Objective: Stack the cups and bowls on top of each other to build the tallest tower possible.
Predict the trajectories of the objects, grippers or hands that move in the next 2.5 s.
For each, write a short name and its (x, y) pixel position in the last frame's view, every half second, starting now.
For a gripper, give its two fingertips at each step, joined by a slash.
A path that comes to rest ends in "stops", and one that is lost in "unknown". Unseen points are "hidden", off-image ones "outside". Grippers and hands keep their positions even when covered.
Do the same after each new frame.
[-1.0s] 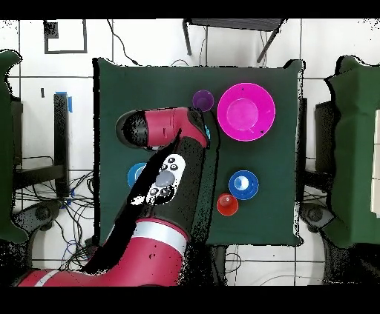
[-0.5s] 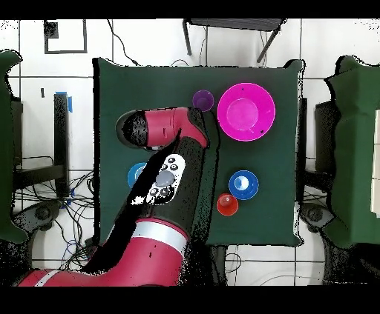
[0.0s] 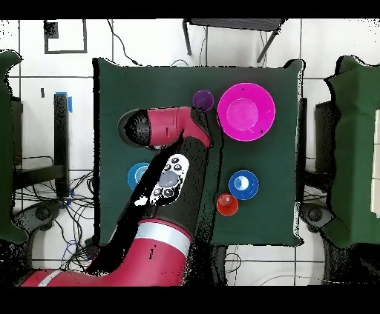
gripper: (182, 125)/(192, 131) (181, 122)/(191, 128) (179, 112)/(189, 119) (175, 106)/(185, 113) (170, 105)/(180, 113) (170, 91)/(180, 99)

